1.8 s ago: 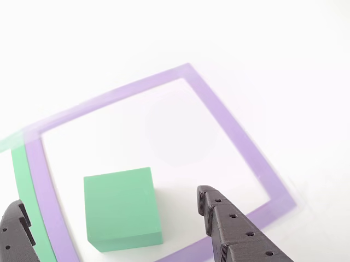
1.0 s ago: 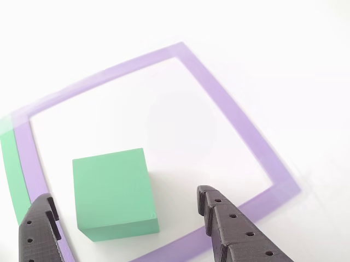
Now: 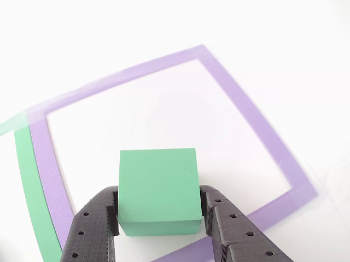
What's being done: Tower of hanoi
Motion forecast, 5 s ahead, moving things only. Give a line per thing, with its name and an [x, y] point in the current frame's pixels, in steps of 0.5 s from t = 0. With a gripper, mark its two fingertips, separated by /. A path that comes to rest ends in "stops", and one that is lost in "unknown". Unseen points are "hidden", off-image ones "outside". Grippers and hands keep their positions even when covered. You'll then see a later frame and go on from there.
small blue cube: hidden hidden [55, 261] hidden [229, 175] [271, 198] hidden hidden hidden hidden hidden
black gripper: [116, 188]/[204, 188] [116, 188]/[204, 188] [116, 188]/[204, 188] [116, 188]/[204, 188] [116, 188]/[204, 188] [116, 188]/[204, 188] [116, 188]/[204, 188] [116, 188]/[204, 188] [116, 188]/[204, 188] [116, 188]/[204, 188] [107, 189]/[203, 188]

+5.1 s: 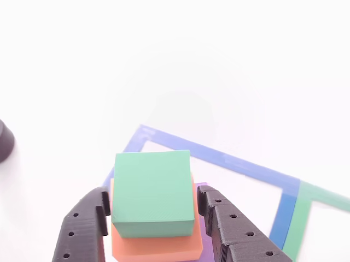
green block: [153, 194] [150, 196] [148, 198] [115, 122] [71, 135] [31, 124] hidden hidden hidden hidden hidden
small blue cube: hidden hidden hidden [233, 171] [193, 164] [143, 164] [112, 202] [118, 207] [123, 212] [127, 207] [140, 199]
black gripper: [105, 189]/[202, 188] [108, 189]/[202, 188] [112, 188]/[202, 188] [172, 191]/[202, 188] [160, 190]/[202, 188] [102, 192]/[202, 188] [39, 197]/[202, 188] [38, 197]/[202, 188] [36, 197]/[202, 188] [41, 196]/[202, 188] [60, 193]/[202, 188]

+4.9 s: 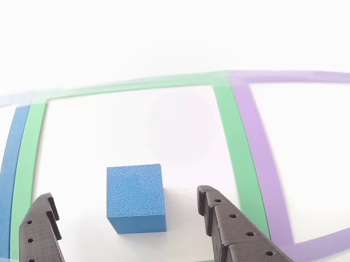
green block: hidden hidden hidden hidden [44, 149] [141, 116] [154, 172] [163, 231] [168, 240] [172, 236] [170, 229]
small blue cube: [136, 199] [155, 201] [161, 201] [167, 201] stops
black gripper: [48, 194]/[202, 188] [107, 188]/[202, 188] [119, 188]/[203, 188] [131, 188]/[204, 188] [138, 188]/[204, 188] [138, 188]/[204, 188] [138, 188]/[204, 188] [138, 188]/[204, 188] [138, 188]/[204, 188] [138, 188]/[204, 188] [128, 189]/[204, 188]

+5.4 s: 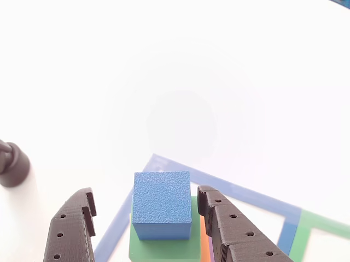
green block: [165, 232] [173, 231] [182, 219] [165, 189] [143, 183] [121, 177] [98, 186] [75, 204] hidden hidden hidden
small blue cube: [162, 205] [172, 213] [182, 208] [164, 176] [137, 169] [111, 161] [82, 171] [52, 193] hidden hidden hidden
black gripper: [88, 189]/[202, 188] [86, 190]/[202, 188] [155, 189]/[202, 188] [173, 191]/[202, 188] stops

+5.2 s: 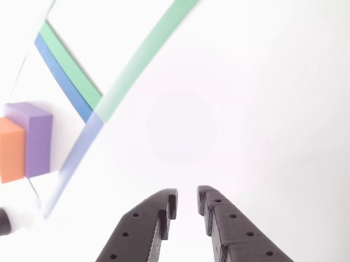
green block: hidden hidden [2, 182] [8, 196] [19, 220] [29, 236] [35, 225] [41, 215] [38, 197] [34, 180] [32, 171]
small blue cube: hidden hidden hidden hidden hidden [9, 247] [14, 236] [20, 224] [16, 205] [10, 185] [8, 176]
black gripper: [174, 191]/[202, 188] [174, 191]/[202, 188] [173, 191]/[202, 188] [172, 191]/[202, 188] [172, 191]/[202, 188] [165, 190]/[202, 188] [130, 190]/[202, 188] [96, 189]/[202, 188] [131, 190]/[202, 188] [173, 191]/[202, 188] [173, 191]/[202, 188]

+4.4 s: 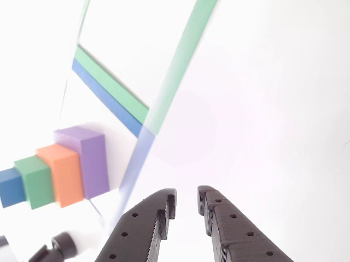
green block: [34, 182] [33, 173] [33, 175] [37, 196] [46, 225] [43, 228] stops
small blue cube: [11, 187] [9, 178] [9, 180] [14, 202] [23, 232] [20, 234] stops

